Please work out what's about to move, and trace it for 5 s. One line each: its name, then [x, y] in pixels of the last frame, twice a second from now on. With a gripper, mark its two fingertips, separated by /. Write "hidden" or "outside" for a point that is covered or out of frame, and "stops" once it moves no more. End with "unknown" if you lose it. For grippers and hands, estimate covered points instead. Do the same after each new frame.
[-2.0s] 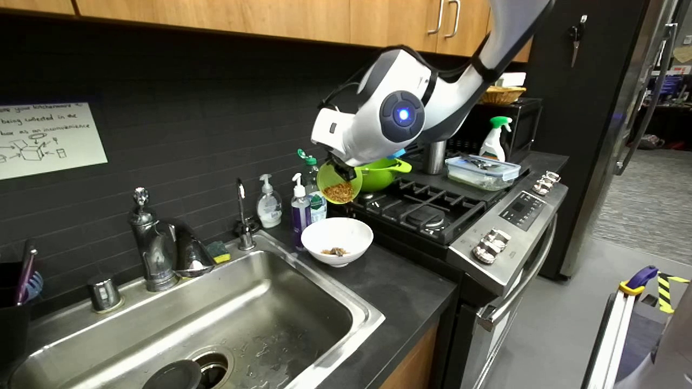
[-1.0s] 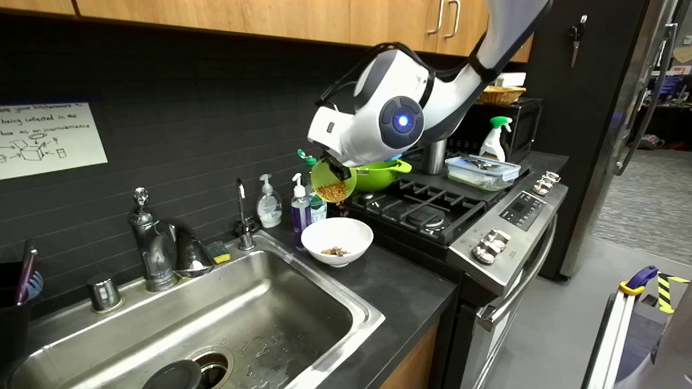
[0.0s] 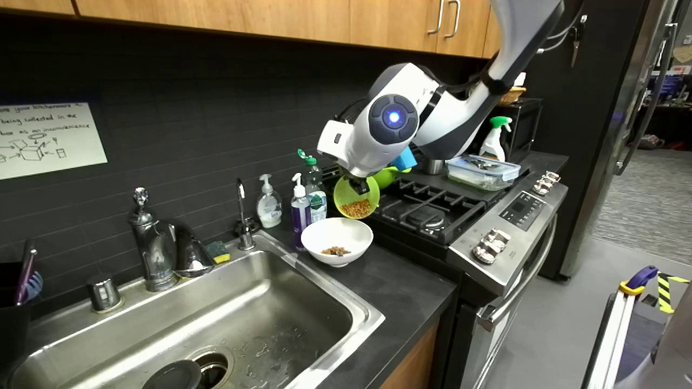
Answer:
small light green bowl: [357, 197] [361, 201] [365, 205] [366, 206] [367, 203] [366, 202] [372, 196] [381, 192] [396, 188] [410, 183] [420, 180]
gripper: [345, 176]/[345, 177] [351, 182]/[351, 183] [356, 187]/[356, 188] [358, 188]/[359, 189] [362, 187]/[363, 188] [363, 188]/[363, 189] [369, 188]/[369, 188] [381, 181]/[381, 182] [392, 182]/[392, 183] [409, 178]/[409, 179] [419, 176]/[419, 177]

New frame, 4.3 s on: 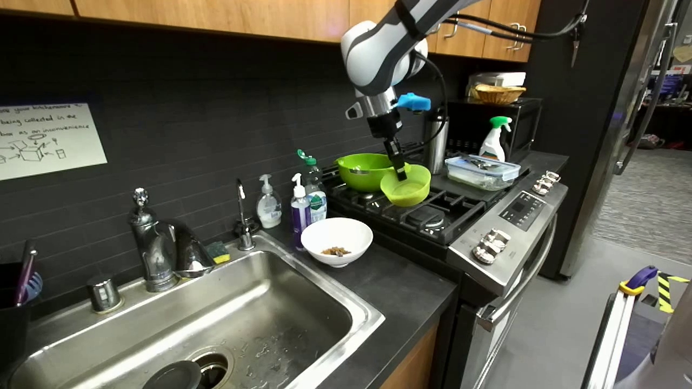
small light green bowl: [405, 185] [415, 182] [425, 178] [435, 177] [440, 180] [439, 187] [440, 194] [439, 200] stops
gripper: [402, 179]/[402, 180] [415, 178]/[416, 179] [421, 174]/[421, 174] [431, 172]/[431, 172] [435, 176]/[436, 176] [435, 184]/[436, 184] [438, 191]/[438, 191] [437, 197]/[437, 197] [438, 198]/[438, 199] [435, 193]/[437, 197] [428, 178]/[430, 183]

